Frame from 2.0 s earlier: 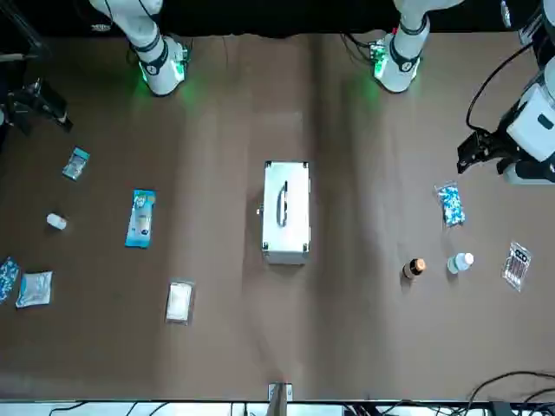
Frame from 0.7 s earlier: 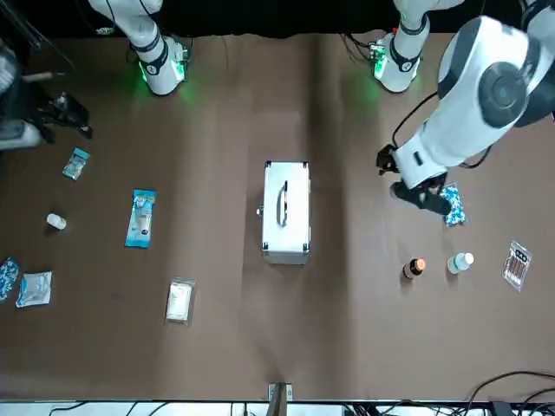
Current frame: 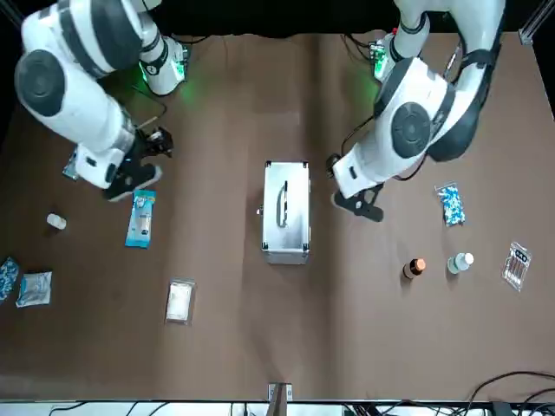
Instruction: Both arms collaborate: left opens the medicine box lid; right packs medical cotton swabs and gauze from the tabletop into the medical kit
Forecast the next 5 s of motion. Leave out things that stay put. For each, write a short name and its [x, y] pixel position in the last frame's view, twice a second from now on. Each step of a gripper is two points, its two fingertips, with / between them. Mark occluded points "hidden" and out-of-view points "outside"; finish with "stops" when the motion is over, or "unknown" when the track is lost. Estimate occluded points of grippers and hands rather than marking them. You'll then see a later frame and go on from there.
left gripper: [170, 156]/[140, 165] [186, 159]/[170, 186] [202, 163]/[199, 206] [222, 177]/[223, 217] [236, 187]/[237, 224] [247, 192]/[248, 227] [257, 191]/[257, 225] [262, 190]/[262, 223] [264, 193]/[264, 219] [264, 198]/[264, 214] [264, 201]/[264, 210]
right gripper: [330, 176]/[359, 184] [301, 185]/[329, 191] [275, 193]/[303, 198] [273, 200]/[301, 204] [273, 202]/[297, 205] [278, 203]/[291, 204] [281, 204]/[288, 204] stops

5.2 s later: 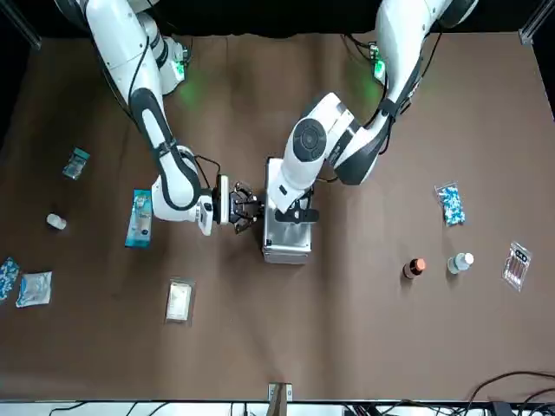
right gripper: [284, 202]/[291, 202] [289, 200]/[296, 200] [294, 198]/[300, 198] [300, 197]/[306, 197] [306, 196]/[312, 197] [312, 197]/[317, 198] [317, 198]/[322, 200] [322, 201]/[327, 202] [325, 203]/[330, 205] [327, 206]/[331, 208] [335, 213]/[342, 216]

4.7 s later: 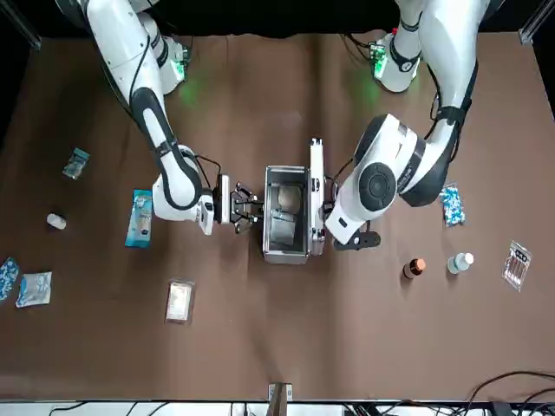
left gripper: [264, 203]/[264, 208] [264, 197]/[264, 217] [262, 191]/[262, 224] [237, 185]/[238, 222] [211, 178]/[214, 220] [164, 174]/[160, 222] [127, 156]/[112, 204] [105, 167]/[79, 189] [115, 179]/[85, 193] [126, 191]/[95, 198] [137, 202]/[104, 204]
right gripper: [328, 207]/[332, 210] [342, 218]/[351, 221] [355, 225]/[382, 229] [383, 211]/[414, 214] [412, 196]/[447, 200] [452, 180]/[490, 182] [473, 177]/[515, 178] [467, 170]/[508, 171] [469, 172]/[510, 172] [471, 173]/[513, 173] [473, 175]/[515, 173]

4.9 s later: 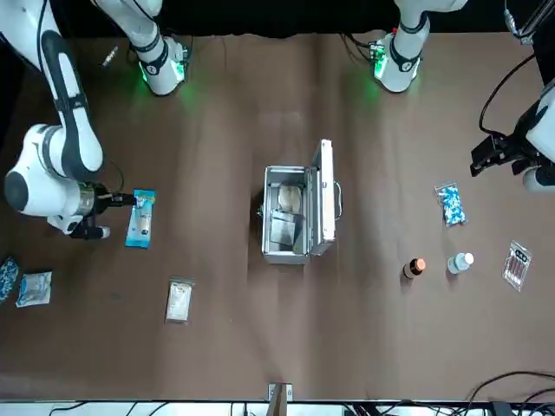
long blue cotton swab packet: [140, 218] [140, 218] [140, 218] [140, 218] [142, 218] [143, 216] [144, 213] [170, 212] [214, 213] [259, 214] [278, 218]
left gripper: [136, 201]/[103, 203] [144, 210]/[113, 209] [152, 215]/[122, 213] [155, 216]/[128, 214] [151, 216]/[136, 215] [149, 215]/[141, 214] [151, 213]/[142, 212] [178, 212]/[170, 212] [222, 212]/[214, 213] [266, 212]/[258, 214] [285, 212]/[277, 215]

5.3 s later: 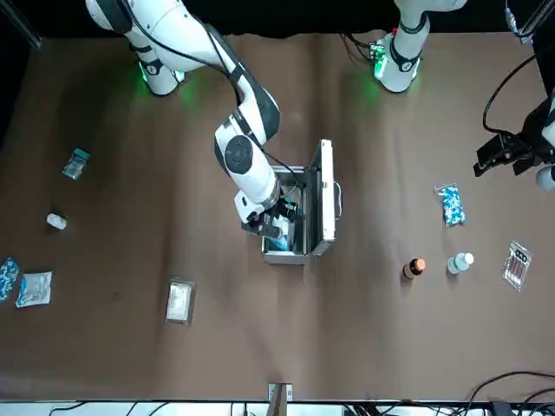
left gripper: [288, 213]/[280, 216] [297, 215]/[269, 219] [258, 235]/[227, 234] [234, 255]/[203, 254] [209, 275]/[179, 274] [193, 289]/[164, 289] [192, 294]/[165, 292] [191, 298]/[167, 296] [189, 300]/[169, 298] [185, 301]/[173, 299] [193, 293]/[186, 292]

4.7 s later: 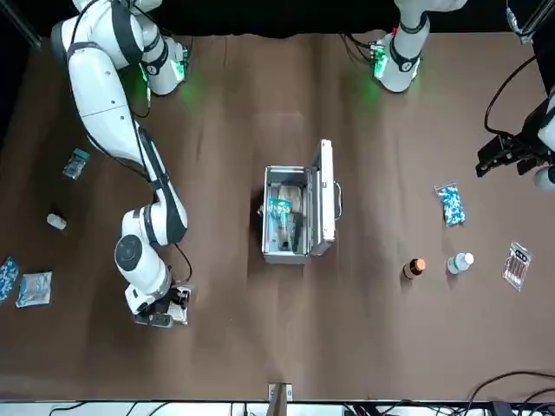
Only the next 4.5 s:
white gauze in clear packet: [179, 303] [200, 289] [239, 249] [271, 213] [277, 216] [278, 224] [279, 231] stops
left gripper: [183, 301]/[175, 299] [204, 284]/[196, 283] [244, 244]/[236, 244] [277, 208]/[269, 209] [288, 205]/[268, 207] [275, 218]/[249, 219] [239, 239]/[207, 239] [146, 239]/[109, 237] [119, 215]/[80, 212] [91, 184]/[53, 181]

